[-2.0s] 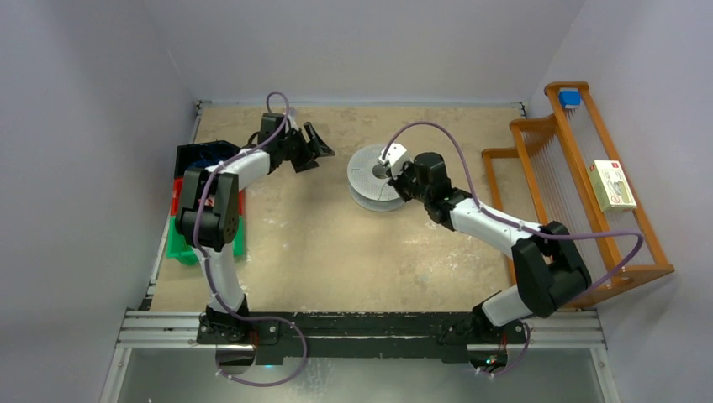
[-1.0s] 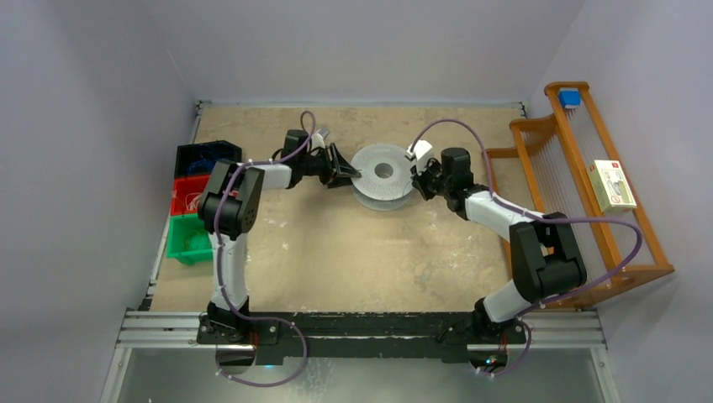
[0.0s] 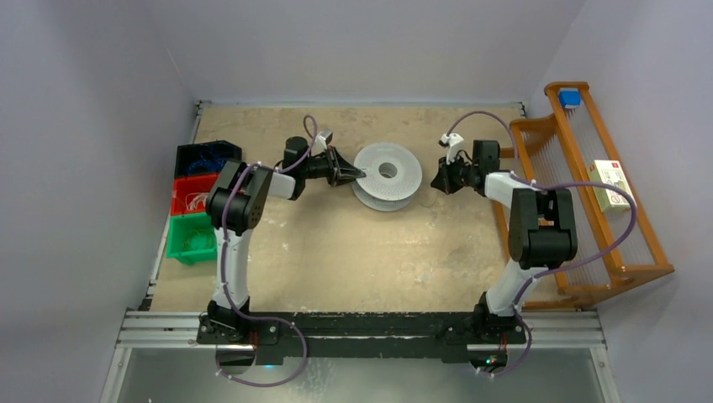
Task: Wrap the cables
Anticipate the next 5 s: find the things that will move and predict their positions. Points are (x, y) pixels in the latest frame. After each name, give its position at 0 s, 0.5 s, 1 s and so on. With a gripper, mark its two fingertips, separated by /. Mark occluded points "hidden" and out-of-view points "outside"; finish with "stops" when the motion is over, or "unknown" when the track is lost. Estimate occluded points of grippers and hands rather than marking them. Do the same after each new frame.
thin dark cable: (427, 187) hidden hidden hidden hidden hidden (374, 149) stops
robot's left gripper: (365, 176)/(365, 175) (365, 180)/(366, 179) (368, 182)/(368, 181) (368, 186)/(368, 185) (362, 186)/(363, 184) (356, 186)/(360, 180) (350, 187)/(358, 179) (341, 178)/(355, 169) (341, 175)/(354, 167) (354, 185)/(360, 180) (360, 178)/(361, 178)
robot's right gripper: (432, 184)/(432, 184) (425, 172)/(425, 172) (418, 170)/(418, 170) (410, 178)/(410, 178) (409, 179)/(412, 178) (413, 177)/(417, 175) (419, 167)/(423, 165) (421, 165)/(426, 162) (412, 157)/(418, 154) (402, 163)/(408, 160) (398, 160)/(398, 160)

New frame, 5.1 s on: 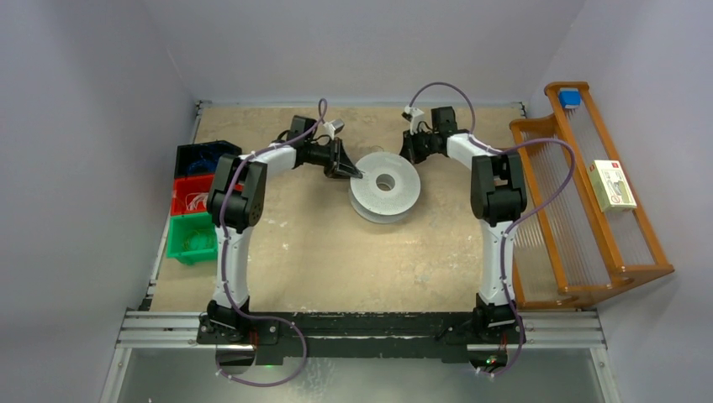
light grey cable spool: (384, 187) (379, 180) (375, 171) stops
thin dark cable: (377, 149) hidden hidden (413, 161) stops
robot's left gripper: (361, 176)/(361, 176) (357, 172)/(358, 171) (352, 158)/(353, 158) stops
robot's right gripper: (397, 162)/(397, 162) (394, 141)/(394, 141) (401, 144)/(407, 141) (409, 160)/(416, 157) (411, 153)/(420, 151) (409, 153)/(418, 153) (411, 145)/(419, 145) (415, 136)/(426, 133) (430, 175)/(440, 161) (437, 169)/(446, 157) (438, 163)/(438, 163)

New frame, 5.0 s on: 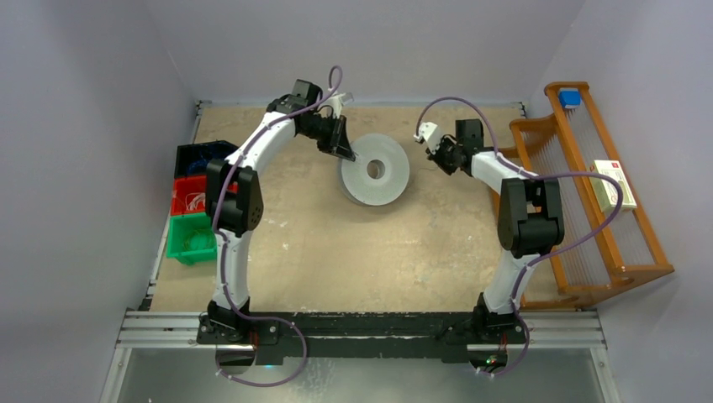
light grey cable spool: (374, 170) (377, 164) (370, 155) (360, 159) (353, 170) (348, 181) (350, 192) (354, 210) (345, 227) (331, 226) (322, 213)
thin dark cable: (419, 160) (407, 126) (395, 118) (386, 121) (373, 131) (360, 144) (357, 155) (362, 170) (361, 180) (356, 176) (345, 174)
robot's left gripper: (353, 159)/(354, 159) (362, 156)/(363, 156) (367, 152)/(370, 153) (364, 133)/(381, 140) (309, 141)/(330, 148) (312, 151)/(332, 159) (292, 136)/(311, 144) (327, 167)/(346, 180) (340, 193)/(348, 199) (335, 193)/(336, 193) (320, 176)/(321, 176)
robot's right gripper: (438, 162)/(438, 162) (428, 103)/(428, 103) (405, 109)/(405, 109) (404, 106)/(404, 106) (399, 110)/(399, 110) (389, 112)/(389, 112) (377, 132)/(377, 131) stops

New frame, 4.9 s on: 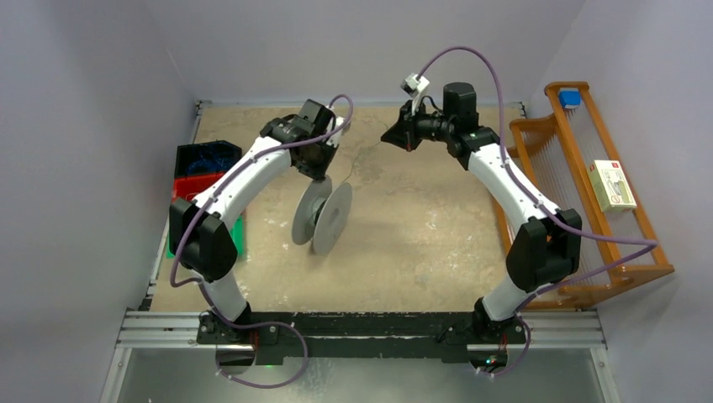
light grey cable spool: (322, 215) (320, 201) (316, 194) (317, 183) (315, 173) (315, 179) (314, 180) (306, 178) stops
thin dark cable: (348, 174) (330, 176) (320, 192) (320, 183) (322, 189) (334, 200) (334, 204) (332, 205) (332, 206) (333, 203) (334, 197)
robot's left gripper: (321, 179)/(323, 180) (320, 167)/(321, 167) (312, 161)/(313, 162) (308, 150)/(309, 150) (298, 145)/(299, 145) (297, 153)/(298, 152) (292, 158)/(292, 157) (278, 161)/(278, 161) stops
robot's right gripper: (381, 137)/(381, 137) (350, 145)/(350, 145) (333, 192)/(333, 192) (335, 204)/(335, 204) (341, 217)/(341, 217) (352, 209)/(352, 209) (350, 210)/(350, 210) (345, 214)/(345, 214) (347, 215)/(347, 215) (343, 207)/(343, 207) (340, 205)/(340, 205)

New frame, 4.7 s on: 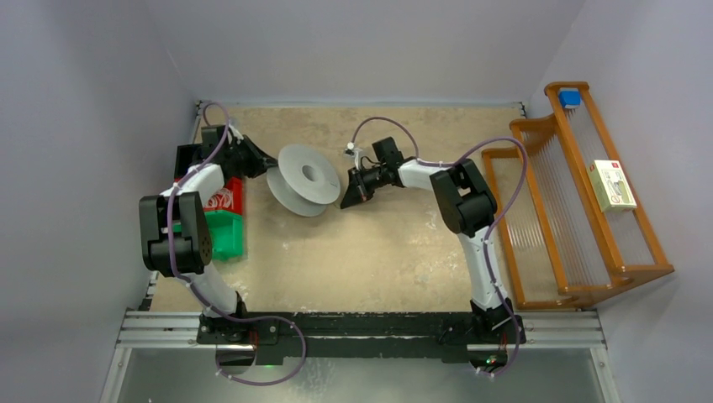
light grey cable spool: (304, 180) (308, 183) (311, 185) (312, 188) (315, 190) (317, 191) (317, 192) (314, 194) (320, 192) (337, 190) (360, 190)
thin dark cable: (333, 201) (335, 195) (336, 194) (337, 197) (341, 201) (343, 201) (342, 200) (339, 201) (320, 215) (320, 211) (326, 213)
robot's left gripper: (278, 163)/(279, 162) (285, 166)/(286, 165) (290, 165)/(290, 164) (293, 166)/(293, 166) (299, 168)/(300, 168) (301, 170)/(301, 170) (301, 173)/(301, 172) (299, 175)/(300, 175) (300, 178)/(301, 177) (323, 175)/(324, 175) (332, 166)/(342, 160)
robot's right gripper: (341, 207)/(341, 207) (341, 205)/(341, 205) (343, 202)/(343, 202) (344, 202)/(344, 202) (344, 202)/(344, 202) (344, 203)/(344, 203) (344, 204)/(344, 204) (345, 204)/(346, 205) (364, 199)/(366, 200) (379, 190)/(385, 188) (416, 158)/(425, 153)

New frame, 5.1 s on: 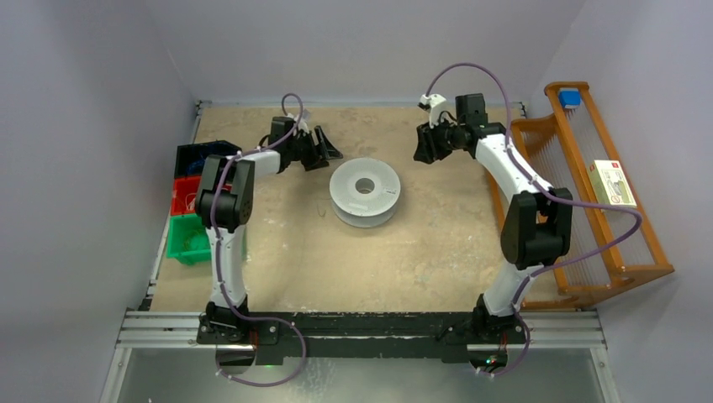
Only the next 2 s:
robot's left gripper: (327, 164)/(340, 158) (289, 167)/(308, 160) (265, 169)/(292, 176) (253, 179)/(280, 199) (250, 191)/(278, 215)
robot's right gripper: (414, 158)/(423, 152) (395, 173)/(403, 161) (408, 166)/(432, 141) (440, 164)/(478, 143) (468, 186)/(513, 163)

